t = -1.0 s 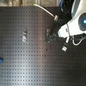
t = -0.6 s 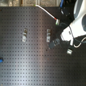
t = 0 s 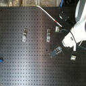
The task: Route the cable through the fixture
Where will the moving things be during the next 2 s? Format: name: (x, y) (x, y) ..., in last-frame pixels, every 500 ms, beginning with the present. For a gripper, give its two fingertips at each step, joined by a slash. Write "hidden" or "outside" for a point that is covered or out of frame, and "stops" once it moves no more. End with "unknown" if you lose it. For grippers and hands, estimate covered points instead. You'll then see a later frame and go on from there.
robot's right gripper: (70, 36)/(70, 35) (68, 35)/(68, 35) (70, 34)/(71, 34) (69, 32)/(70, 32) (67, 31)/(67, 31)

